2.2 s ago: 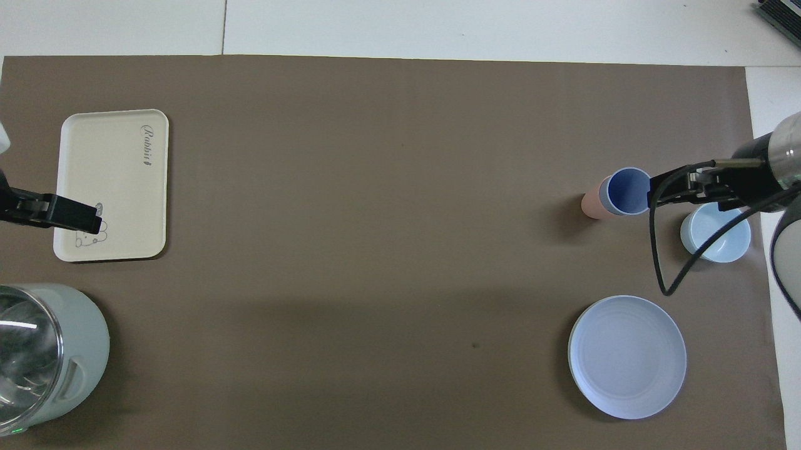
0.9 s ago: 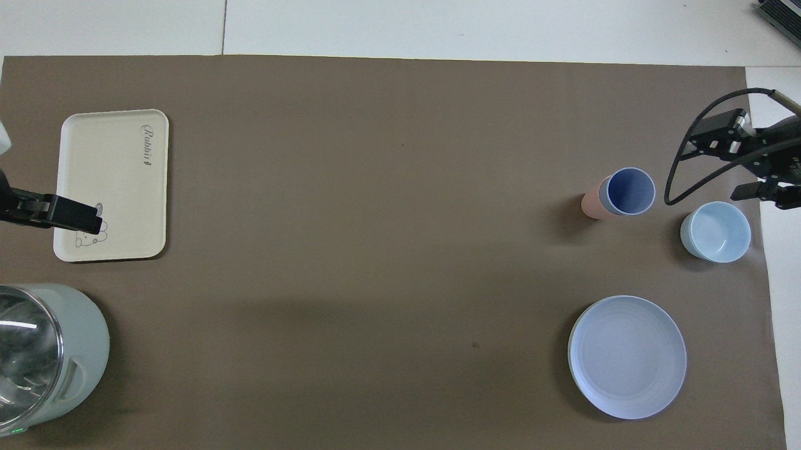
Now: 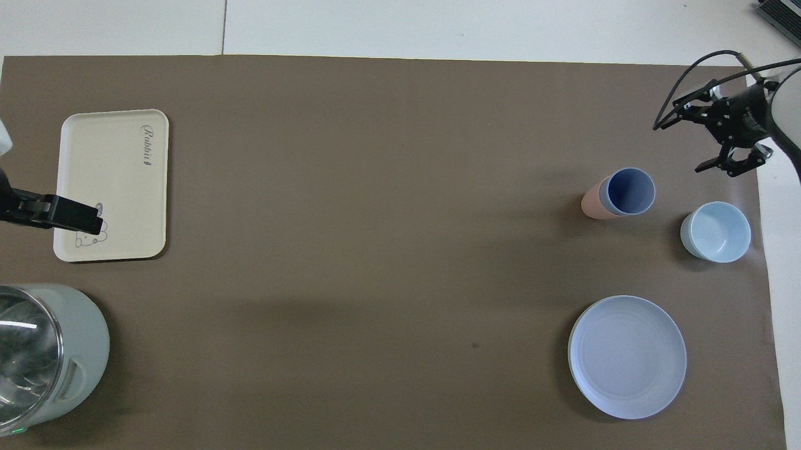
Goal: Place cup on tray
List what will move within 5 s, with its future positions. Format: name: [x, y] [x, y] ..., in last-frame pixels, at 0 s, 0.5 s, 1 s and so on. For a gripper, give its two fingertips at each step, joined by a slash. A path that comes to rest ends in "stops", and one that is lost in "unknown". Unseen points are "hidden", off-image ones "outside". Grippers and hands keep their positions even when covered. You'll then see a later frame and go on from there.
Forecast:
blue cup: [622, 194] [622, 194] [622, 194] [622, 194] [621, 193] [606, 190] [584, 191] [514, 194] [467, 194] [437, 194] [435, 196]
pink cup: [612, 198] [612, 198] [612, 198] [612, 198] [611, 197] [600, 194] [578, 195] [514, 195] [468, 195] [439, 195] [437, 196]
robot's left gripper: [95, 225]/[26, 217] [95, 225]/[26, 217] [95, 225]/[26, 217] [97, 226]/[28, 218] [100, 226]/[31, 217] [100, 226]/[31, 217] [102, 222]/[34, 215] [191, 176]/[131, 197] [355, 174]/[301, 207] [412, 184]/[361, 216] [427, 187]/[383, 212]
robot's right gripper: [695, 166]/[664, 127] [663, 181]/[639, 143] [630, 201]/[610, 163] [625, 215]/[607, 176] [615, 217]/[600, 177] [591, 217]/[581, 182] [557, 221]/[544, 184] [506, 223]/[494, 182] [463, 225]/[453, 182] [437, 227]/[428, 183] [436, 227]/[427, 183]

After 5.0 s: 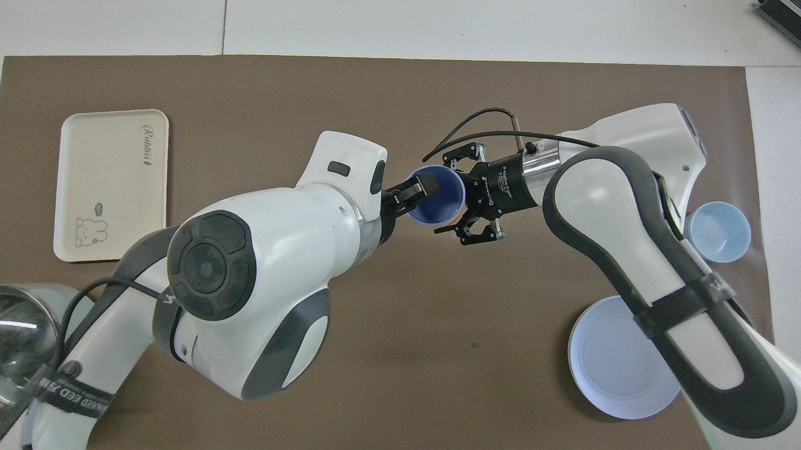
blue cup: [436, 196] [434, 192] [412, 180] [354, 159] [186, 140] [65, 184] [95, 188] stops
pink cup: [437, 196] [438, 195] [448, 189] [473, 178] [550, 171] [590, 183] [601, 190] [603, 190] [607, 186] stops
robot's left gripper: [427, 187]/[382, 212] [416, 190]/[402, 197] [411, 189]/[408, 191] [322, 169]/[318, 171] [143, 145]/[140, 147] [28, 187]/[26, 188] [66, 191]/[64, 191] [78, 192]/[58, 197] [49, 199]/outside [125, 234]/[71, 228] [182, 243]/[124, 238]
robot's right gripper: [436, 227]/[427, 183] [437, 226]/[428, 183] [443, 220]/[436, 176] [466, 208]/[461, 164] [536, 197]/[536, 158] [578, 206]/[577, 169] [586, 212]/[587, 177] [591, 210]/[592, 173] [618, 204]/[618, 162] [673, 212]/[645, 184] [695, 197]/[648, 187]

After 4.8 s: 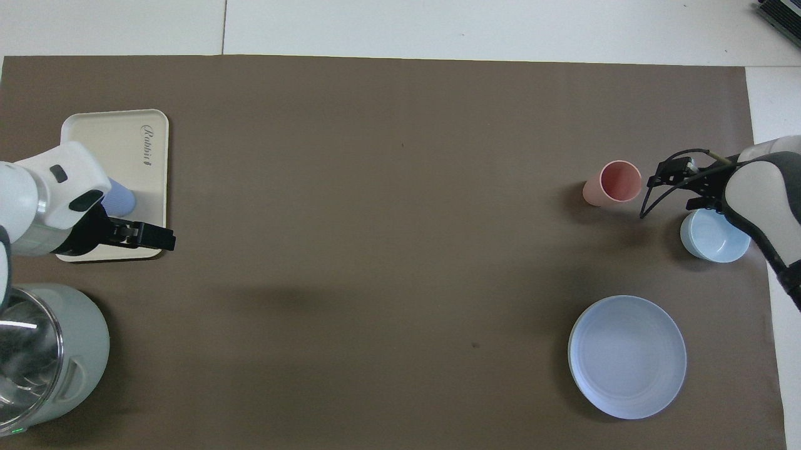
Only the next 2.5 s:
robot's left gripper: [189, 245]/[134, 240] [129, 230]/[61, 225] [118, 221]/[49, 216] stops
robot's right gripper: [691, 199]/[649, 184] [693, 202]/[640, 198] [717, 212]/[654, 206] [727, 203]/[662, 196] [737, 218]/[669, 212] [740, 227]/[670, 221]

